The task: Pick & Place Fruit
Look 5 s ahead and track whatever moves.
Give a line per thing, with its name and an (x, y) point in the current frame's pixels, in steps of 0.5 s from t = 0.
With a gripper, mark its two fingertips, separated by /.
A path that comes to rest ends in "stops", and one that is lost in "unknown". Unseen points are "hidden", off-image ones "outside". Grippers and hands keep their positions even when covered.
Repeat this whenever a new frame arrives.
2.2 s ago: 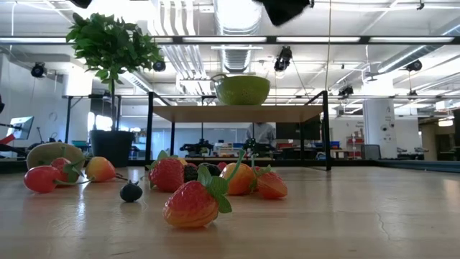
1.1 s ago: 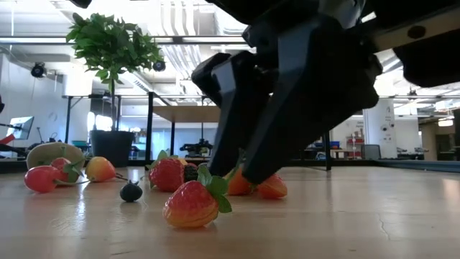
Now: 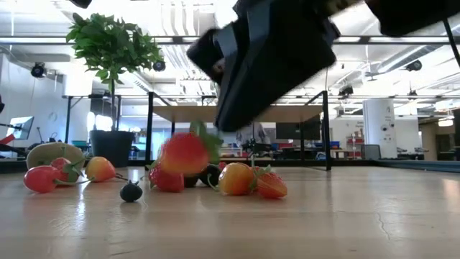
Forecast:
red-yellow strawberry: (187, 153) (206, 77) (224, 21) (239, 49) (255, 76) hidden hidden hidden hidden hidden hidden
robot's right gripper: (229, 123)/(228, 123) (217, 35)/(217, 35) (240, 16)/(240, 16) (250, 53)/(250, 53) (262, 72)/(262, 72) (264, 74)/(264, 74) (264, 75)/(264, 75) (261, 71)/(265, 71) (246, 39)/(250, 43) (241, 23)/(245, 28) (237, 10)/(238, 18)

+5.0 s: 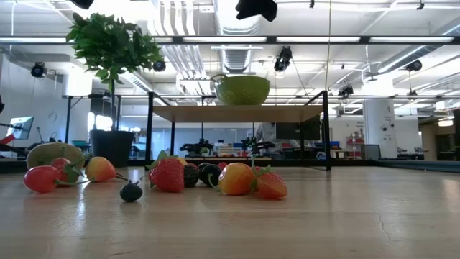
robot's right gripper: (237, 10)/(238, 18) (257, 10)/(253, 22) (299, 40)/(281, 59) (275, 57)/(260, 76) (275, 130)/(264, 139) (257, 159)/(250, 163) (253, 163)/(253, 163) (251, 149)/(251, 149) (251, 108)/(251, 109) (252, 19)/(252, 19) (245, 16)/(245, 16)

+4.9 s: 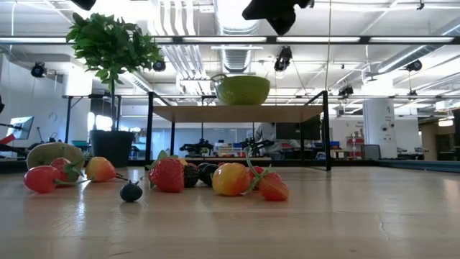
robot's right gripper: (245, 16)/(245, 16) outside (244, 20)/(244, 20) (247, 41)/(247, 41) (243, 71)/(243, 71) (243, 82)/(243, 83) (243, 81)/(244, 82) (242, 45)/(241, 50) outside (269, 32)/(258, 49) (268, 98)/(256, 113)

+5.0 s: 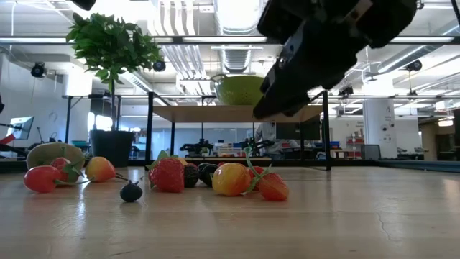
orange-red strawberry: (272, 186) (272, 186) (270, 186) (269, 183) (267, 132) (249, 45) (239, 28) (237, 54) (242, 76) hidden hidden
robot's right gripper: (268, 98)/(256, 113) (250, 148)/(239, 158) (250, 164)/(245, 167) (246, 155)/(246, 155) (251, 103)/(251, 103) (245, 27)/(244, 28) (239, 4)/(239, 5) (239, 44)/(239, 44) (242, 69)/(242, 69) (242, 69)/(243, 70) (254, 28)/(255, 35)

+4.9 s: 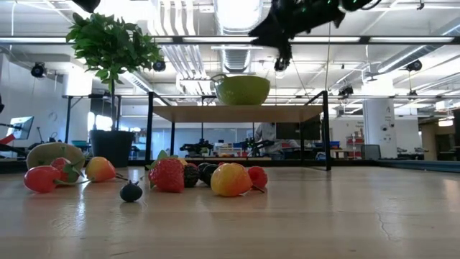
red cherry with green stem: (43, 179) (43, 179) (43, 179) (43, 179) (43, 179) (43, 179) (43, 179) (43, 179) (43, 179) (45, 179) (73, 155)
robot's left gripper: outside outside outside outside (144, 17)/outside (116, 43)/(91, 20) (111, 91)/(81, 73) (98, 166)/(70, 163) (99, 185)/(77, 187) (89, 185)/(86, 186) (84, 184)/(84, 184)
robot's right gripper: (248, 35)/(249, 42) (304, 26)/(303, 27) (363, 42)/(362, 43) (373, 37)/(373, 37) (374, 36)/(372, 38) (376, 35)/(371, 40) (377, 33)/(369, 41) (379, 31)/(368, 43) (380, 30)/(367, 44) stops

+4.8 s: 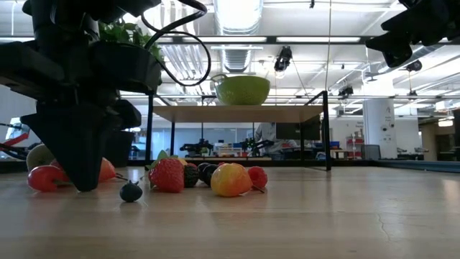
red cherry with green stem: (47, 178) (112, 119) (180, 65) (239, 31) (247, 41) (236, 65) hidden hidden hidden hidden hidden
robot's left gripper: (87, 186)/(85, 186) (123, 138)/(123, 138) (222, 41)/(222, 41) (266, 14)/(266, 14) (257, 28)/(257, 28) (240, 58)/(241, 58) (239, 70)/(239, 70) (239, 73)/(239, 73) (237, 73)/(242, 71) (242, 26)/(244, 21) (196, 33)/(190, 25)

